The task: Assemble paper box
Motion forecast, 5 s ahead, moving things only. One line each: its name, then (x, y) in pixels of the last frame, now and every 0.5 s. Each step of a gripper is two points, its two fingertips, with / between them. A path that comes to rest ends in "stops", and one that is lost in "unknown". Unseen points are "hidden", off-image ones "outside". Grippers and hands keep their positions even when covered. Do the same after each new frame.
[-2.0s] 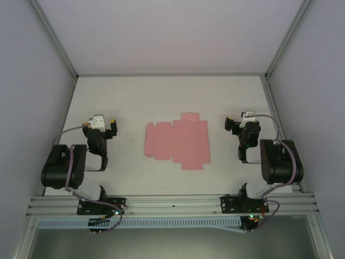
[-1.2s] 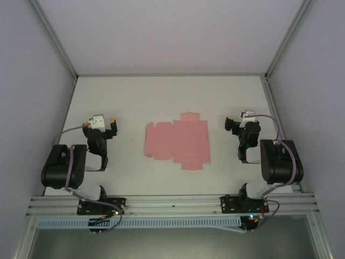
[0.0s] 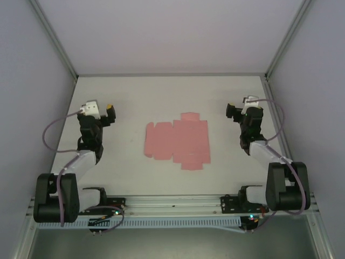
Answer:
pink paper box: (179, 141) (179, 141) (179, 141) (177, 140) (177, 137) (175, 126) (174, 116) (175, 108) stops
robot's left gripper: (88, 108)/(108, 104) (118, 122)/(135, 118) (136, 136)/(150, 133) (142, 136)/(153, 134) (151, 133)/(153, 132) (151, 120)/(151, 120) (148, 109)/(148, 110) (140, 112)/(140, 112) stops
robot's right gripper: (232, 103)/(252, 105) (203, 119)/(217, 120) (199, 136)/(204, 137) (198, 135)/(202, 136) (198, 135)/(202, 136) (202, 125)/(213, 128) (215, 121)/(229, 119) (210, 115)/(218, 111) (208, 111)/(209, 109) (205, 117)/(206, 114) (203, 118)/(205, 116)

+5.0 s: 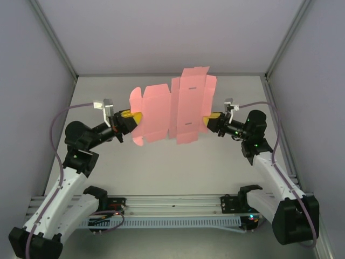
pink paper box: (174, 108) (171, 111) (172, 122) (175, 135) (177, 147) (176, 147) (174, 146) (173, 147) (171, 143) (170, 143) (173, 144)
robot's left gripper: (140, 113)/(140, 113) (127, 109)/(139, 112) (108, 123)/(127, 118) (118, 119)/(136, 116) (120, 121)/(137, 117) (133, 119)/(150, 116) (143, 121)/(160, 120) (143, 121)/(162, 120) (137, 132)/(149, 131) (149, 130)/(150, 130) (159, 132)/(159, 132)
robot's right gripper: (203, 118)/(205, 116) (202, 119)/(202, 119) (198, 142)/(198, 142) (194, 129)/(194, 129) (190, 128)/(190, 128) (187, 125)/(187, 125) (187, 128)/(187, 128) (189, 129)/(189, 129) (192, 126)/(192, 126) (191, 128)/(191, 128) (193, 130)/(194, 129)

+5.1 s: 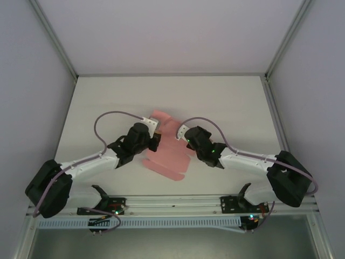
pink paper box: (174, 145) (175, 148) (175, 145) (176, 145) (176, 146) (177, 146) (177, 148) (177, 149) (177, 150) stops
robot's left gripper: (161, 133)/(161, 133) (165, 137)/(166, 137) (139, 126)/(158, 129) (115, 124)/(133, 120) (126, 116)/(142, 113) (142, 123)/(154, 125) (151, 130)/(158, 134) (157, 134)/(164, 139) (158, 136)/(164, 139) (161, 132)/(162, 133) (162, 131)/(163, 131)
robot's right gripper: (193, 130)/(193, 130) (190, 132)/(190, 132) (190, 127)/(190, 127) (187, 126)/(187, 126) (185, 125)/(185, 125) (186, 127)/(186, 127) (187, 128)/(187, 128) (187, 130)/(187, 130) (185, 134)/(185, 134) stops

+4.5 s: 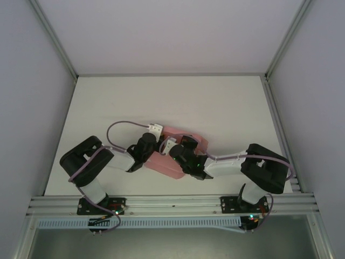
pink paper box: (175, 152) (175, 151) (175, 150) (175, 150) (174, 149) (171, 147) (166, 144) (163, 144) (162, 143) (161, 143) (160, 141)
robot's left gripper: (161, 132)/(162, 133) (162, 131)/(163, 131) (159, 131)/(164, 132) (158, 135)/(165, 138) (164, 131)/(164, 131) (156, 124)/(156, 124) (151, 123)/(151, 123) (150, 124)/(150, 124) (150, 125)/(150, 125) (144, 125)/(144, 125) (141, 124)/(141, 124)
robot's right gripper: (185, 135)/(185, 135) (184, 136)/(184, 136) (185, 134)/(185, 134) (188, 136)/(188, 136) (186, 134)/(186, 134) (182, 129)/(198, 115) (195, 119)/(217, 111) (180, 126)/(198, 115) (182, 122)/(201, 116) (187, 136)/(206, 132) (188, 139)/(207, 135)

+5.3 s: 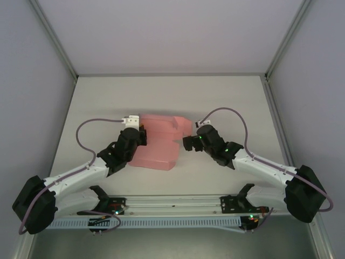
pink paper box: (158, 140) (158, 140) (157, 140) (157, 140) (156, 142) (154, 144) (154, 142) (154, 141) (163, 140) stops
robot's right gripper: (186, 138)/(204, 133) (173, 133)/(191, 127) (179, 129)/(199, 124) (214, 118)/(234, 121) (187, 130)/(199, 126) (173, 138)/(183, 131) (173, 135)/(182, 129) (167, 134)/(175, 128) (174, 122)/(175, 121) (180, 118)/(181, 117) (177, 121)/(183, 120)

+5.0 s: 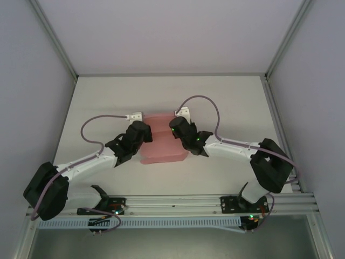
pink paper box: (164, 139) (158, 135) (161, 139) (159, 144) (161, 148) (168, 145) (169, 145) (169, 145) (165, 136) (170, 130) (175, 129)
robot's left gripper: (146, 125)/(146, 125) (142, 122)/(142, 122) (162, 117)/(162, 117) (168, 126)/(168, 126) (171, 134)/(171, 134) (177, 123)/(176, 141) (159, 90)/(175, 105) (126, 110)/(146, 110) (124, 114)/(144, 113) (122, 114)/(142, 112) (129, 115)/(147, 116)
robot's right gripper: (177, 121)/(183, 120) (174, 122)/(193, 116) (210, 122)/(228, 126) (215, 131)/(233, 137) (215, 133)/(233, 140) (213, 134)/(232, 140) (198, 131)/(218, 130) (168, 131)/(181, 120) (171, 134)/(175, 130) (186, 133)/(186, 133) (184, 135)/(192, 136)

